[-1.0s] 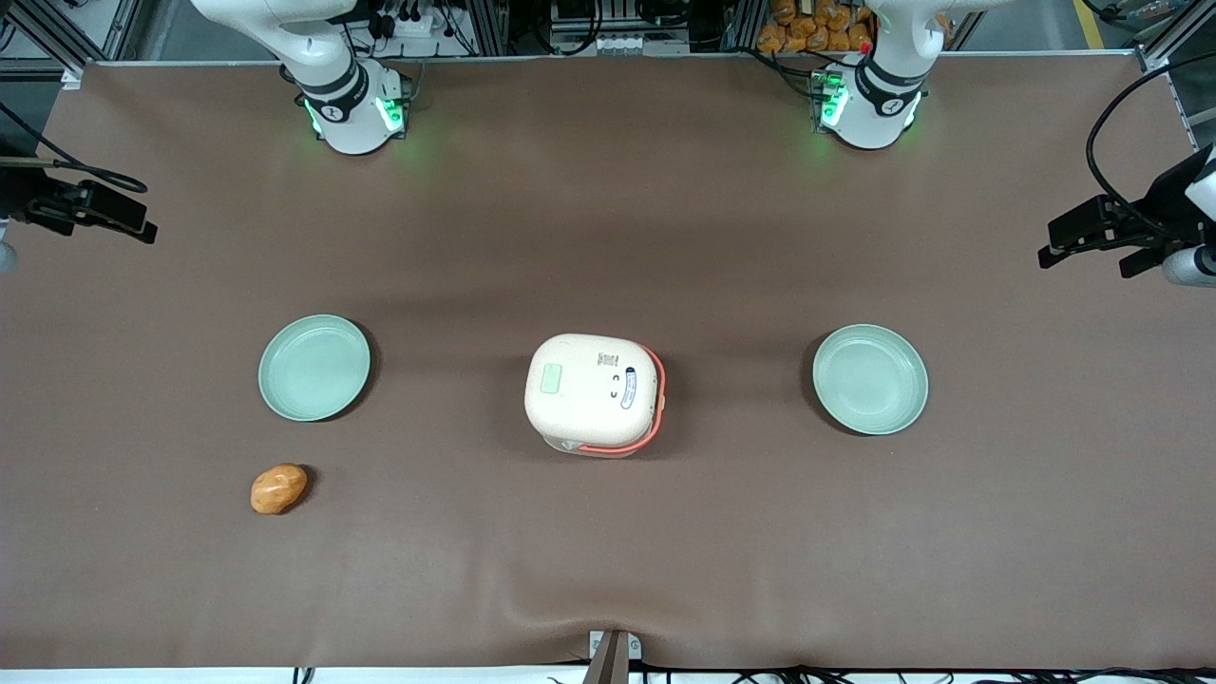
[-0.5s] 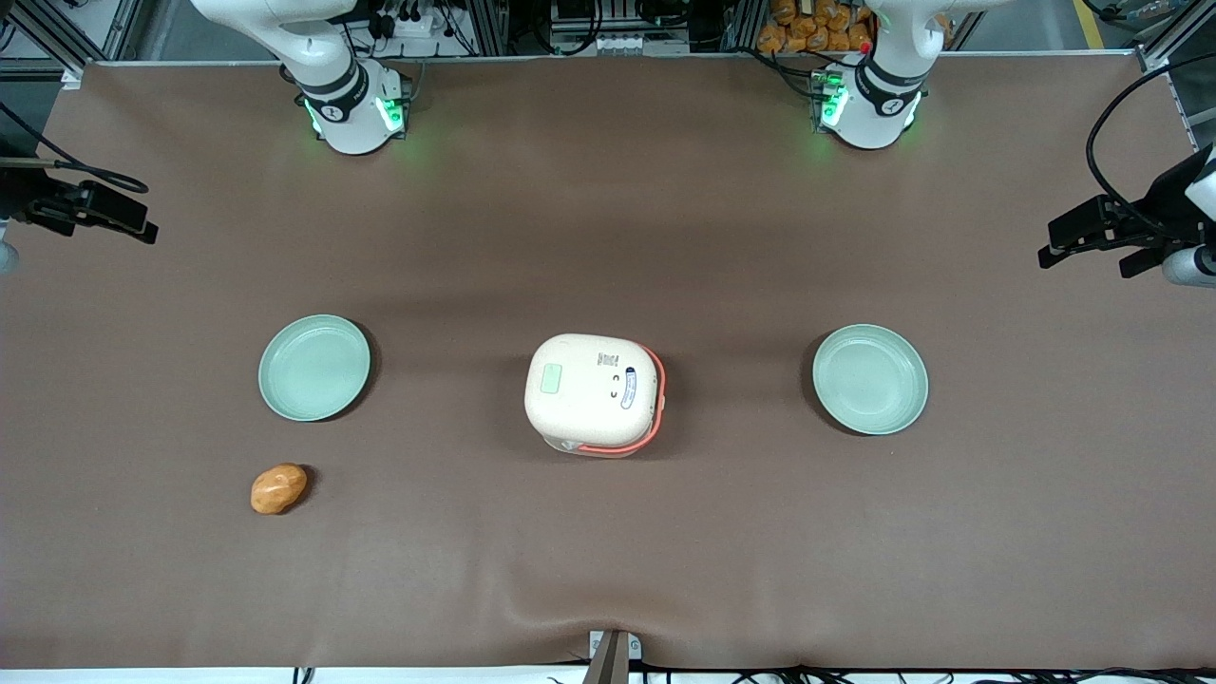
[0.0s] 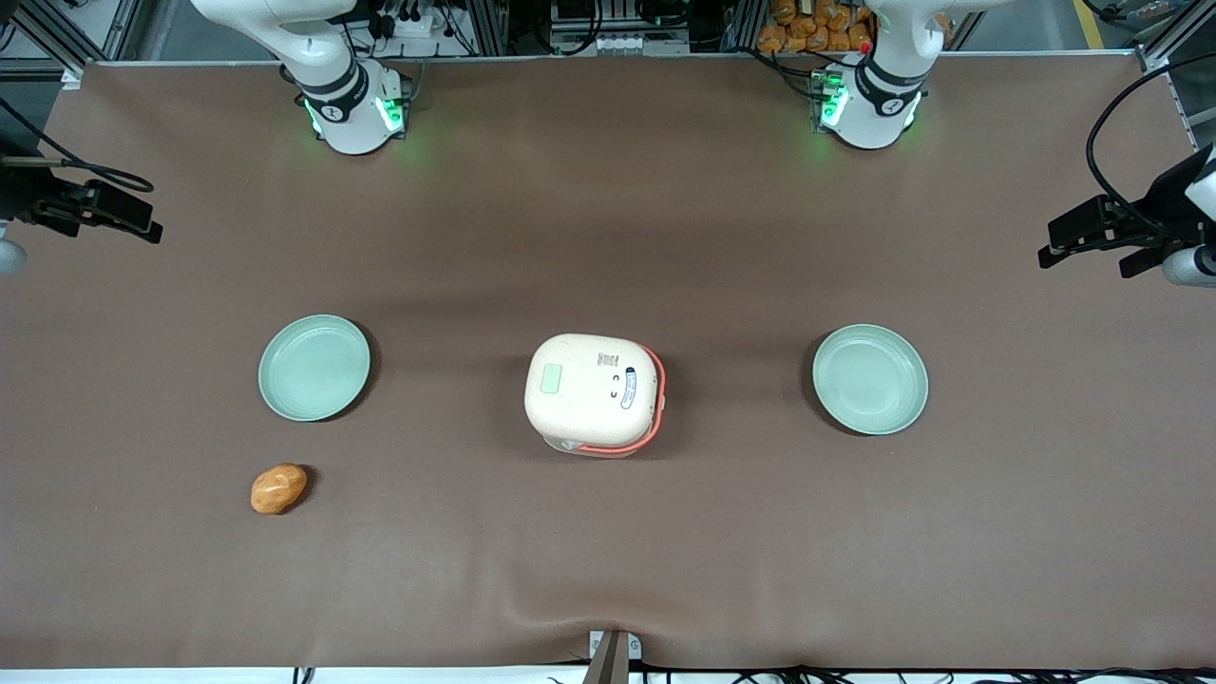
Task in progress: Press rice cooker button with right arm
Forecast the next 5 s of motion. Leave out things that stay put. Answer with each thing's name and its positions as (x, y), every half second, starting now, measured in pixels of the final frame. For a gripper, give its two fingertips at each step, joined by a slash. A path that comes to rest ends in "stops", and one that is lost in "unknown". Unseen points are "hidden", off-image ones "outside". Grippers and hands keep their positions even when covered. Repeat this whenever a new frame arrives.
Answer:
gripper: (82, 229)/(157, 235) (149, 230)/(226, 227) (362, 282)/(399, 274) (472, 318)/(480, 317) (528, 359)/(529, 359) (536, 377)/(537, 377) (550, 376)/(550, 376) (552, 378)/(553, 378) (552, 379)/(553, 379) (540, 368)/(557, 365) (467, 348)/(530, 338)

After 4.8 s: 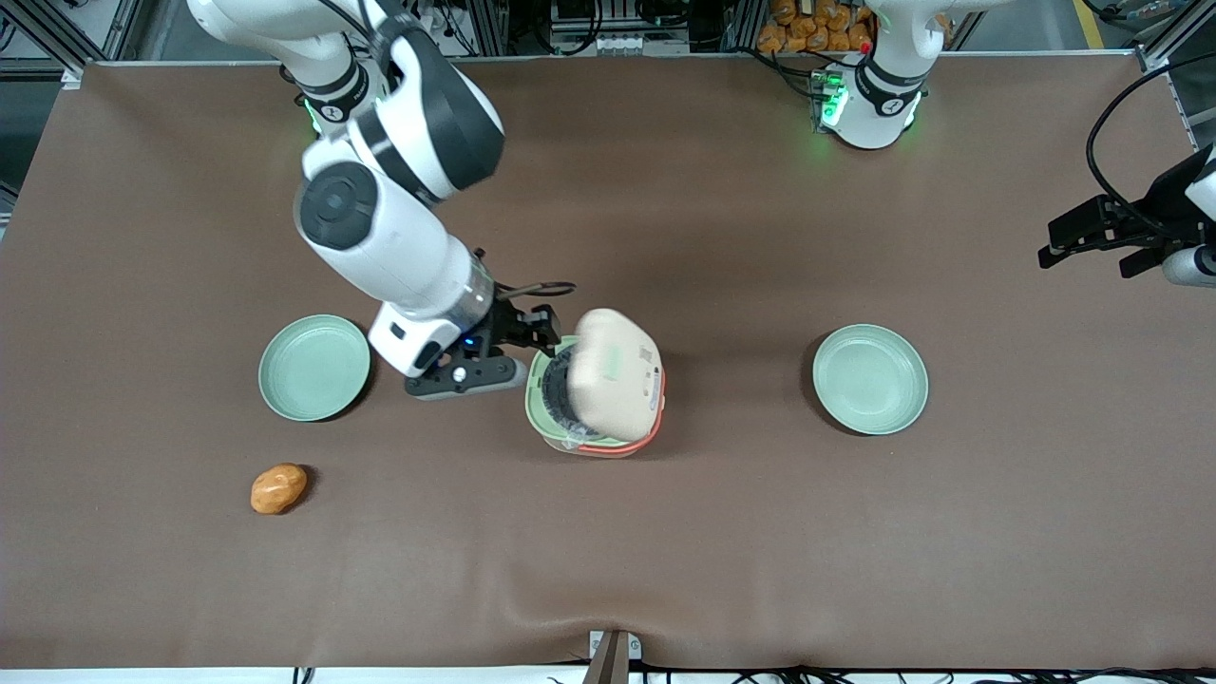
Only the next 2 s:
gripper: (506, 360)/(551, 353) (401, 327)/(468, 319) (228, 313)/(295, 303) (112, 288)/(187, 287) (73, 268)/(149, 271)

